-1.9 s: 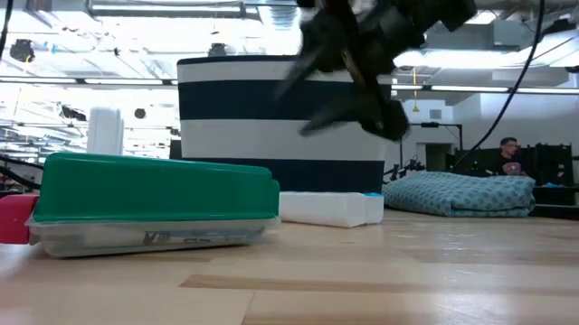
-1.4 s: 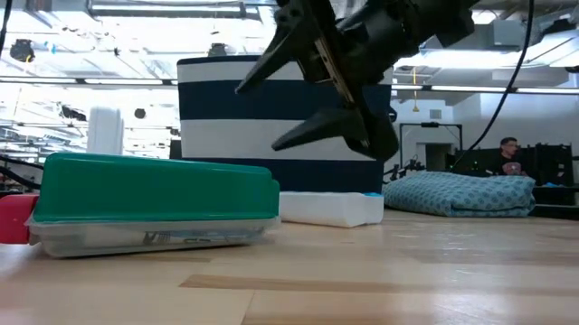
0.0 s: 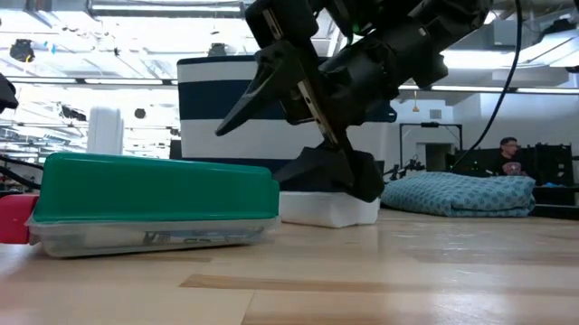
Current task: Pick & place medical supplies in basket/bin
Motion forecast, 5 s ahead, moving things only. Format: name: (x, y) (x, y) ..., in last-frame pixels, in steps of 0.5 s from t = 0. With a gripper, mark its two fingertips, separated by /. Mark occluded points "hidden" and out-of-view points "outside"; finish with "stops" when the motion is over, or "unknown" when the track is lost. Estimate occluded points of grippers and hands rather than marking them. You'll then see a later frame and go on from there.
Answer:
green-lidded first aid box: (152, 205) (152, 205) (152, 205) (159, 204) (138, 191) (122, 162) (111, 156) hidden hidden hidden hidden
white and blue pill organizer: (305, 209) (304, 209) (302, 209) (299, 209) (299, 209) (293, 209) stops
robot's left gripper: outside (3, 217)/(69, 134) (43, 229)/(107, 157) (97, 224)/(150, 160) (134, 210)/(177, 148) (170, 178)/(202, 117) (161, 177)/(184, 135) (184, 69)/(194, 19) outside outside outside
robot's right gripper: (221, 138)/(257, 194) (222, 142)/(258, 196) (220, 139)/(255, 194) (216, 132)/(250, 189) (213, 124)/(246, 183) (205, 111)/(238, 173) (225, 54)/(251, 140) outside outside outside outside

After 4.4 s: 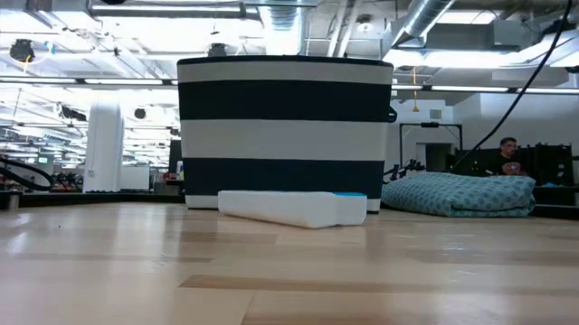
robot's left gripper: outside outside outside (273, 34)/(279, 20) (275, 56)/(282, 45) (270, 79)/(277, 70) (265, 119)/(274, 112) (261, 123)/(271, 116) (259, 124)/(269, 117) (265, 115)/(273, 108) (279, 52)/(287, 41)
robot's right gripper: outside outside outside/(335, 9) (350, 19)/(358, 40) (354, 33)/(363, 50) stops

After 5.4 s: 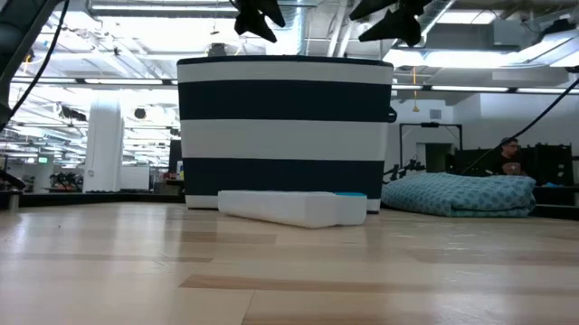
white and blue pill organizer: (293, 209) (293, 209) (293, 209) (293, 209) (293, 209) (293, 209) (293, 209) (293, 209) (293, 209) (293, 209) (237, 211)
robot's left gripper: (275, 40)/(282, 25) (270, 41)/(276, 27) outside outside outside (166, 74)/(175, 30) (154, 122)/(170, 80) (161, 135)/(147, 95) (176, 202)/(184, 179) (195, 196)/(203, 169) (192, 199)/(199, 172)
robot's right gripper: (349, 21)/(357, 41) (348, 14)/(356, 35) (346, 10)/(355, 33) (329, 3)/(338, 33) (302, 45)/(323, 74) (316, 134)/(346, 150) (314, 147)/(344, 164) (321, 151)/(342, 168) (318, 157)/(342, 171) (305, 186)/(328, 199) (259, 174)/(284, 205)

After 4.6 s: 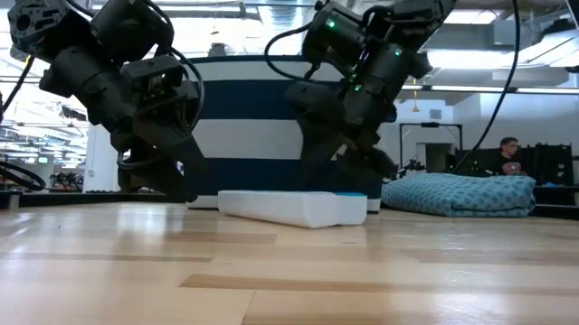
white and blue pill organizer: (293, 209) (223, 211) (191, 211) (192, 211) (198, 212) (210, 213) (163, 191) (170, 167) (189, 112) (192, 2) hidden
robot's left gripper: (194, 197)/(203, 169) (192, 199)/(199, 172) (188, 200)/(192, 172) (165, 206)/(163, 171) (163, 225)/(163, 190) (177, 228)/(180, 187) (185, 218)/(186, 174) (186, 204)/(188, 181) (215, 123)/(213, 95) outside outside
robot's right gripper: (299, 189)/(323, 204) (254, 167)/(279, 201) (238, 143)/(266, 187) (240, 150)/(274, 194) (240, 152)/(275, 195) (243, 185)/(284, 226) (153, 163)/(194, 219) (187, 150)/(226, 213) (270, 12)/(291, 84) outside outside

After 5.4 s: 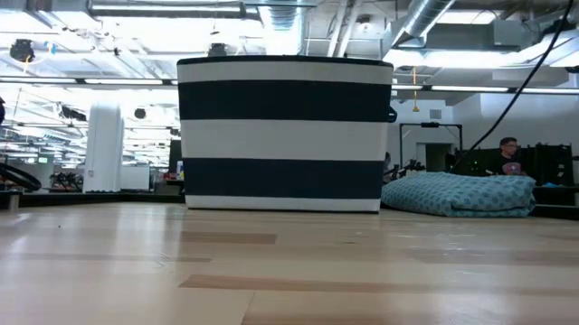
robot's left gripper: outside outside (309, 57)/(311, 47) (309, 103)/(312, 95) (296, 121)/(299, 116) (306, 114)/(312, 105) (293, 39)/(300, 27) outside outside outside outside
robot's right gripper: outside outside/(351, 24) (353, 73)/(365, 86) (356, 86)/(366, 97) (351, 73)/(361, 85) (352, 73)/(361, 85) (348, 70)/(358, 83) outside/(344, 19) outside outside/(418, 16) outside

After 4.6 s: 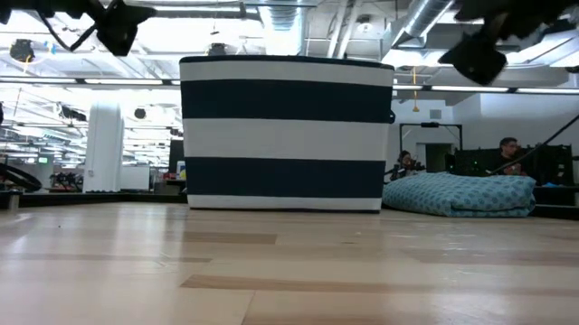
robot's left gripper: (155, 8)/outside outside outside outside outside outside (130, 24)/outside (140, 73)/(115, 32) stops
robot's right gripper: (454, 14)/(434, 55) outside outside outside outside/(489, 17) outside/(489, 17) outside/(489, 19) outside/(488, 29) stops

